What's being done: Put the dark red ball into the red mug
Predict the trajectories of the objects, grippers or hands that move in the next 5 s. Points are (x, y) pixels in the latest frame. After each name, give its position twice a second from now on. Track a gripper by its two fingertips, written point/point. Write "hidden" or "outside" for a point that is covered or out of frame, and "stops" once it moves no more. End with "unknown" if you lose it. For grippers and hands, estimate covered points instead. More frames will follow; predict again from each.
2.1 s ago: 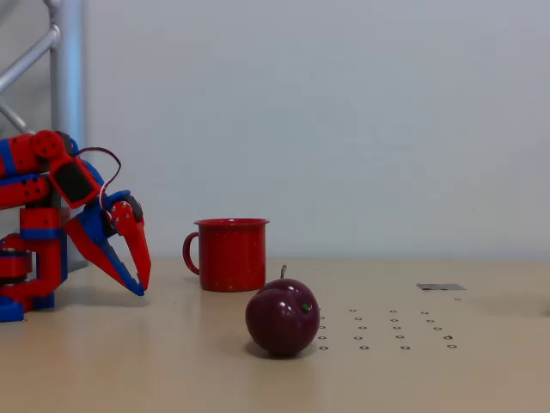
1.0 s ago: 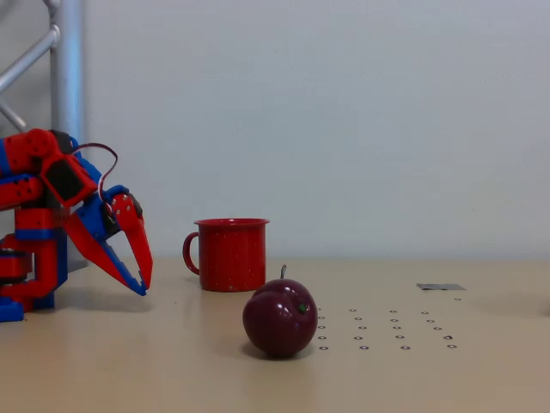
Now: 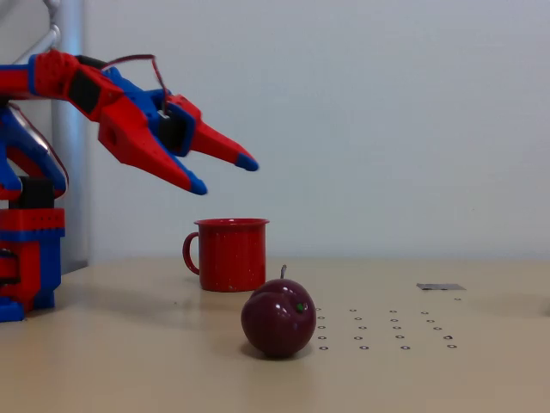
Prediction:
dark red plum-like ball: (278, 318) (278, 318) (278, 318) (278, 318) (278, 318) (278, 318) (278, 318) (276, 320) (273, 320) (270, 321) (265, 323)
gripper: (209, 195)/(260, 176) (264, 229)/(307, 213) (243, 298)/(288, 285) (247, 305)/(295, 291) (261, 314)/(313, 293) (268, 316)/(319, 297) (267, 336)/(317, 315) (273, 341)/(320, 321) (273, 340)/(319, 321) (264, 343)/(315, 323) (237, 366)/(296, 343)

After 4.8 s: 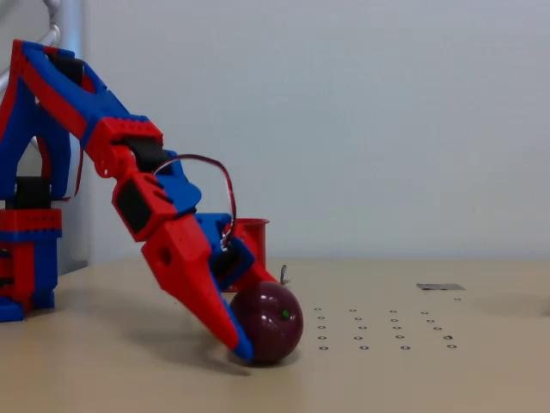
dark red plum-like ball: (266, 322) (265, 325) (259, 323) (255, 321) (257, 323) (259, 324) (260, 294) (263, 245) (265, 196) (235, 176) (212, 173)
gripper: (252, 354)/(306, 333) (234, 367)/(294, 344) (240, 364)/(298, 341) (258, 353)/(306, 334) (260, 354)/(303, 338) (261, 354)/(301, 339) (261, 355)/(301, 338) (282, 292)/(318, 272) (281, 220)/(307, 203) (247, 191)/(264, 177) (222, 185)/(234, 172)

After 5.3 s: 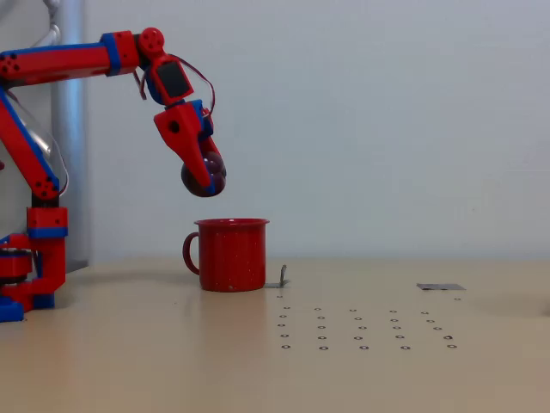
dark red plum-like ball: (204, 175) (207, 198) (220, 200) (232, 203) hidden hidden hidden hidden hidden hidden hidden
gripper: (215, 194)/(227, 182) (216, 216)/(227, 206) (229, 223)/(239, 213) (241, 228)/(251, 218) (246, 224)/(255, 214) (242, 222)/(249, 214) (232, 222)/(240, 215) (244, 214)/(248, 211) (238, 181)/(238, 181) (202, 215)/(202, 215) (148, 278)/(148, 278)

